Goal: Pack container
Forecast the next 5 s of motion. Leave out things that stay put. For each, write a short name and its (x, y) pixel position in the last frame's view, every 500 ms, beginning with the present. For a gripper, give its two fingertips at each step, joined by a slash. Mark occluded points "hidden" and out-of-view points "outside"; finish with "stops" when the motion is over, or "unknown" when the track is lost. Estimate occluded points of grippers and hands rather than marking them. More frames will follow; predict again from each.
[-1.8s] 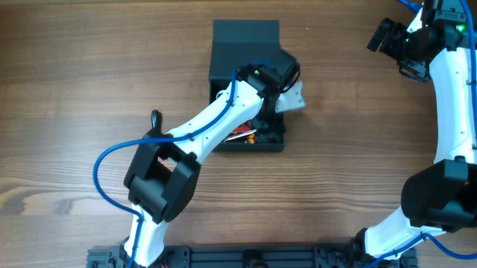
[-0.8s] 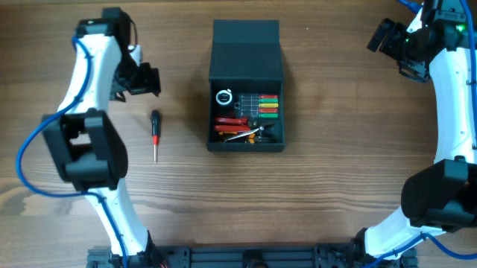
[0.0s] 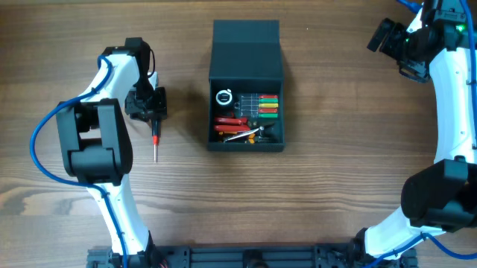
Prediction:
red and black screwdriver: (156, 135) (161, 134) (192, 83) hidden hidden hidden (250, 118) stops
robot's left gripper: (149, 121)/(164, 119) (156, 126)/(160, 125) (198, 60)/(202, 62) (259, 103)/(259, 107) (261, 110)/(261, 122) (240, 50)/(257, 87) (143, 26)/(184, 26) (179, 53)/(179, 53) (199, 67)/(199, 67) (212, 63)/(212, 63) (216, 53)/(216, 53)
robot's right gripper: (372, 41)/(406, 60) (372, 41)/(406, 60) (372, 41)/(406, 60) (372, 41)/(406, 60) (372, 41)/(406, 60) (372, 41)/(406, 60) (365, 20)/(379, 30) (307, 59)/(307, 59) (283, 62)/(283, 62) (276, 62)/(277, 62) (271, 53)/(272, 53)

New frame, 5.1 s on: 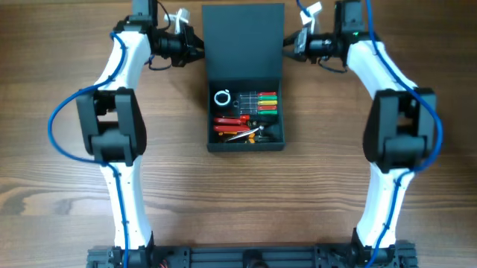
dark green box with hinged lid: (244, 78) (245, 89) (246, 115) stops
robot's left gripper: (214, 49)/(214, 49) (193, 57)/(193, 57) (158, 57)/(158, 57) (83, 56)/(111, 48) (178, 80)/(182, 80) (230, 108)/(232, 109) (216, 103)/(221, 103) (97, 64)/(127, 65) (48, 140)/(90, 135) (83, 172)/(134, 167) (84, 174)/(134, 169)
robot's right gripper: (275, 44)/(275, 44) (286, 48)/(286, 48) (337, 31)/(337, 31) (344, 35)/(344, 35) (289, 82)/(289, 82) (260, 108)/(260, 108) (260, 85)/(261, 85) (368, 72)/(368, 72) (443, 199)/(443, 198) (429, 217)/(462, 209) (415, 220)/(476, 205)

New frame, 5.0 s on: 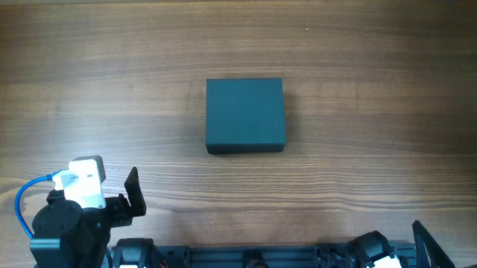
robot's left gripper: (84, 174)/(134, 169) (85, 177)/(135, 172) (85, 177)/(136, 172) (85, 177)/(136, 172) (85, 177)/(136, 172) (85, 177)/(136, 172) (85, 177)/(136, 172) (87, 146)/(138, 143) (123, 151)/(163, 151) (121, 154)/(161, 153) (121, 154)/(161, 153)
robot's right gripper: (415, 220)/(476, 205) (415, 220)/(476, 205) (379, 154)/(436, 148) (336, 148)/(378, 140) (339, 155)/(379, 147) stops

